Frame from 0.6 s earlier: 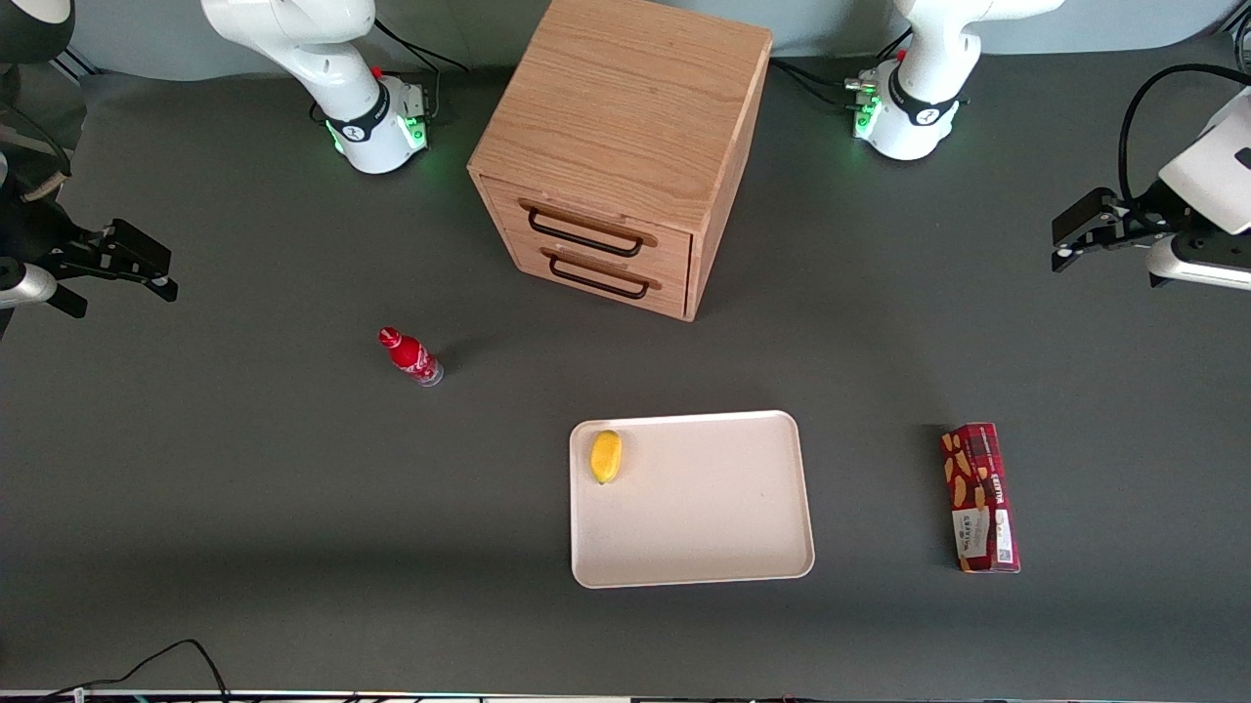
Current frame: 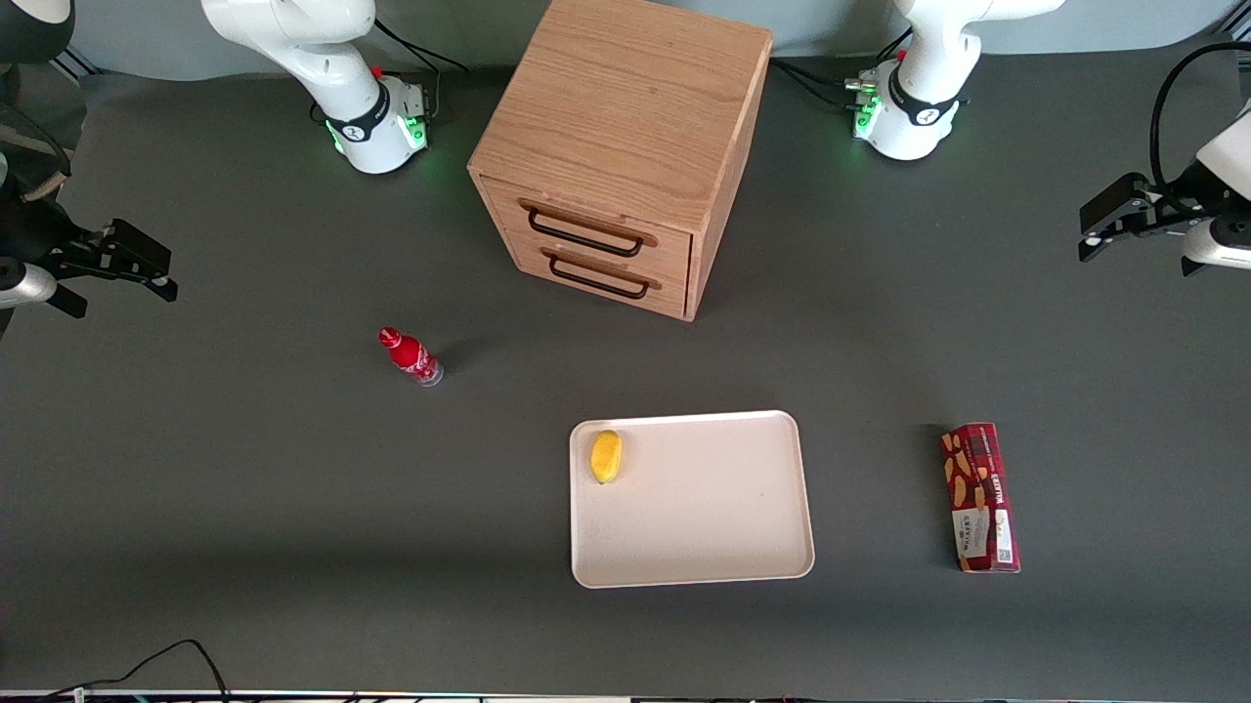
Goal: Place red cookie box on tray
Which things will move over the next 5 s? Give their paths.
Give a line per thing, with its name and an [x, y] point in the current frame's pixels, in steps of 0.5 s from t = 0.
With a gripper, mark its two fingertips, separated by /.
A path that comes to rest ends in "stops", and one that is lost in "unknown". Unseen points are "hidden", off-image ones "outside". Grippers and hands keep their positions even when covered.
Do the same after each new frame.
red cookie box: [979, 498] [979, 498] [979, 498] [979, 498] [979, 498] [979, 501] [930, 487] [859, 466] [788, 445] [774, 456] [765, 470]
right gripper: [1083, 260]/[1083, 240] [1077, 325]/[1077, 304] [1055, 387]/[1063, 368] [1017, 445]/[1042, 433] [978, 504]/[1021, 498] [968, 523]/[1008, 519] [918, 509]/[953, 505] [843, 488]/[879, 485] [769, 467]/[804, 465] [756, 478]/[790, 476] [750, 493]/[782, 491]

